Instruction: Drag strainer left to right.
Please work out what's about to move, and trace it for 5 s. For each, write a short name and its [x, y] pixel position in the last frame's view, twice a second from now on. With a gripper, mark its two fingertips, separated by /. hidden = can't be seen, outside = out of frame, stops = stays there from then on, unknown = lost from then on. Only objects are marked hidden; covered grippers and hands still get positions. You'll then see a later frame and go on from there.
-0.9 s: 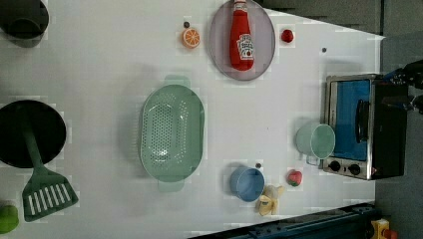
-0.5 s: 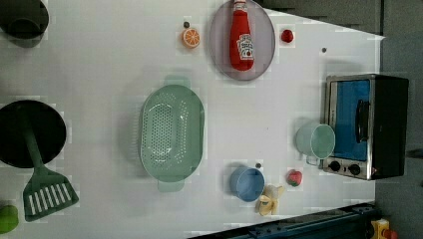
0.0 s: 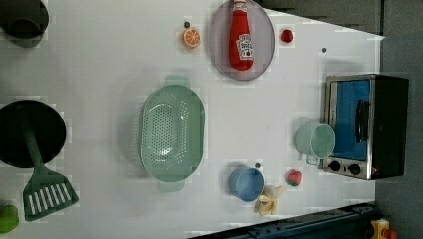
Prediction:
green oval strainer: [172, 133] [172, 133] [172, 133] [174, 133] [179, 134] [186, 133] [198, 126] [219, 124] [240, 124] [263, 125] [279, 127]
black robot gripper: outside [251, 138]/[276, 167] [191, 130]/[207, 162] [177, 122]/[185, 154] [182, 118]/[187, 150] [188, 114]/[191, 144] [198, 107]/[201, 137] [220, 107]/[221, 136] [242, 109]/[241, 137] [263, 109]/[262, 137] [278, 111]/[278, 138]

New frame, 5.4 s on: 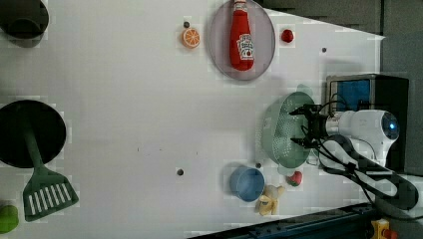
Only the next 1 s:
black robot gripper: [289, 114]/[290, 139] [299, 120]/[311, 146] [384, 124]/[391, 155]

